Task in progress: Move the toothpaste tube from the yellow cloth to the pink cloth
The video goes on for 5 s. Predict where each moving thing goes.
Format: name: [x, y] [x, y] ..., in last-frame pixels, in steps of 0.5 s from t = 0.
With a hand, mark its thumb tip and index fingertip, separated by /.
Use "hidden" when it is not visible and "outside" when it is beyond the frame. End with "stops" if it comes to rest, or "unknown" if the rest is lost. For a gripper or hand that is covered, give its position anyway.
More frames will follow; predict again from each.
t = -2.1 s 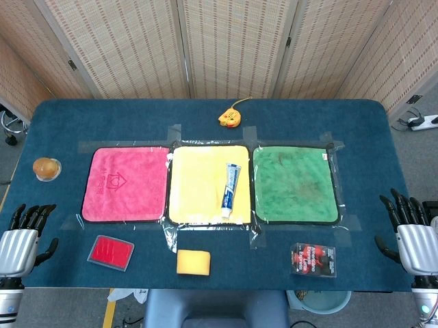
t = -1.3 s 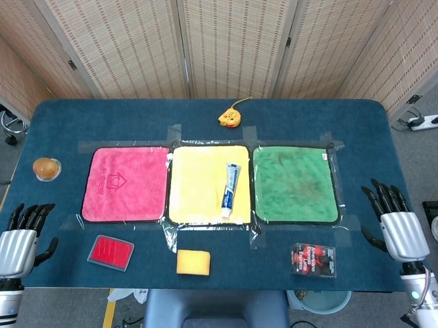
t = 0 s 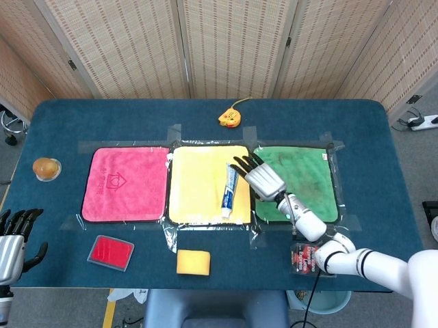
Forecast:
blue and white toothpaste tube: [230, 189] [230, 189] [228, 189] [218, 188] [207, 187] [210, 189] [210, 189] [210, 189] [196, 193] [186, 196] [191, 197]
left robot hand: [46, 243]/[42, 210] [44, 246]/[40, 213] [44, 248]/[40, 215] [42, 250]/[38, 217] [40, 251]/[37, 218] [41, 251]/[37, 219] [43, 251]/[40, 219] [41, 253]/[38, 220] [39, 255]/[36, 222] [37, 256]/[34, 223] [47, 248]/[46, 216]
right robot hand: [251, 192]/[231, 165] [239, 195]/[216, 168] [229, 193]/[207, 169] [213, 193]/[190, 170] [200, 191]/[176, 166] [203, 187]/[179, 160] [216, 183]/[197, 156] [211, 185]/[192, 159] [194, 191]/[173, 166] [183, 191]/[159, 166] [198, 186]/[173, 159]

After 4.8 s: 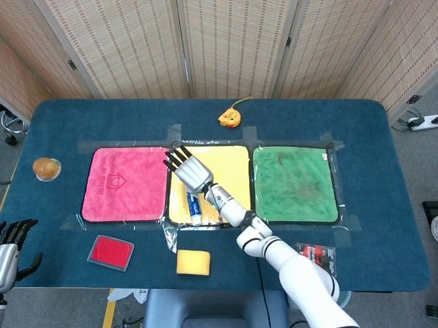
blue and white toothpaste tube: [192, 197] [189, 197] [189, 197] [189, 197] [189, 197] [189, 197] [189, 197] [184, 194] [164, 188] [144, 182] [140, 179]
left robot hand: [40, 254]/[37, 221] [58, 241]/[59, 208] [83, 218]/[95, 194] [132, 208]/[152, 191] [171, 215]/[192, 202] [190, 217]/[208, 207] [192, 218]/[206, 209] [185, 214]/[194, 208] [166, 205]/[172, 198] [145, 196]/[150, 184] [146, 191]/[153, 179]
right robot hand: [188, 187]/[164, 161] [214, 183]/[188, 155] [281, 187]/[259, 148] [323, 207]/[305, 165] [335, 217]/[319, 173] [338, 220]/[324, 175] [341, 220]/[328, 176] [342, 221]/[330, 176] [343, 221]/[331, 176] [344, 221]/[334, 176] [346, 221]/[337, 176]

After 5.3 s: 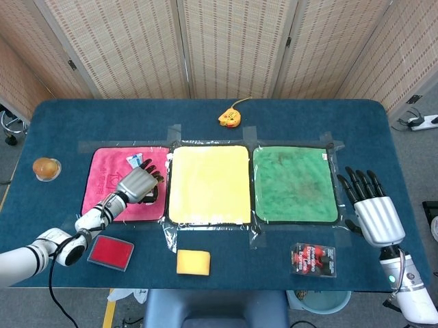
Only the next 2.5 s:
blue and white toothpaste tube: [141, 178] [142, 178] [129, 178] stops
left robot hand: [155, 189]/[164, 180] [153, 194]/[158, 184] [140, 193]/[143, 183] [129, 183]/[133, 171] [119, 171]/[125, 156] [63, 194]/[67, 171]
right robot hand: [347, 221]/[338, 176] [348, 222]/[340, 177] [349, 223]/[341, 177] [356, 222]/[352, 175] [365, 220]/[364, 172] [371, 234]/[374, 184]

